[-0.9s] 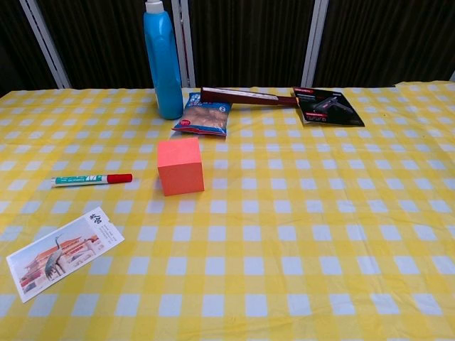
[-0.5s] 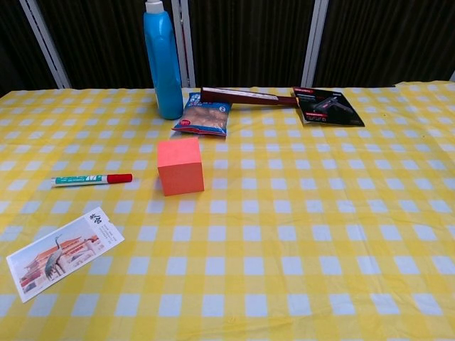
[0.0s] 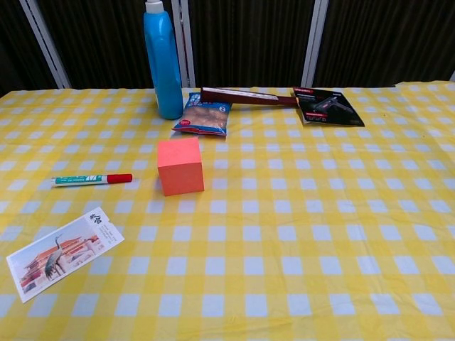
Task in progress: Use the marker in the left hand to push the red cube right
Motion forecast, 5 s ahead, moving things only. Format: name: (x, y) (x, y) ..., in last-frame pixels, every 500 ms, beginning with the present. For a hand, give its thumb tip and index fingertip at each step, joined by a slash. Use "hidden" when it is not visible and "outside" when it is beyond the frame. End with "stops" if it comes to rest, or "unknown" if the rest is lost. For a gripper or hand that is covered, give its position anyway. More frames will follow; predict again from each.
red-capped marker: (92, 180) (92, 180) (92, 180) (93, 181) (100, 174) (138, 174) (177, 176) (183, 174) (197, 174) (224, 170) (213, 172)
red cube: (181, 166) (181, 166) (181, 166) (181, 166) (181, 166) (202, 166) (237, 168) (244, 168) (257, 168) (285, 168) (286, 168)
left robot hand: outside (50, 175)/(55, 158) (67, 181)/(73, 167) (82, 188)/(85, 177) (90, 182)/(93, 171) (127, 181)/(130, 170) (166, 183)/(167, 172) (172, 182)/(173, 171) (186, 182)/(187, 171) (213, 178)/(214, 167) (202, 180)/(204, 169)

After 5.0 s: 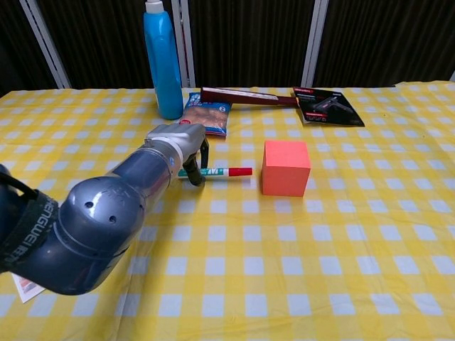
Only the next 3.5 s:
red-capped marker: (213, 172) (242, 172) (264, 171) (242, 168) (157, 150) (80, 150) (85, 174) (87, 175)
red cube: (286, 168) (308, 170) (329, 170) stops
left robot hand: (202, 180)/(204, 169) (229, 181)/(231, 170) (250, 180)/(251, 168) (230, 177)/(231, 165) (146, 159)/(148, 148) (69, 158)/(72, 148) (59, 173)/(71, 148) outside

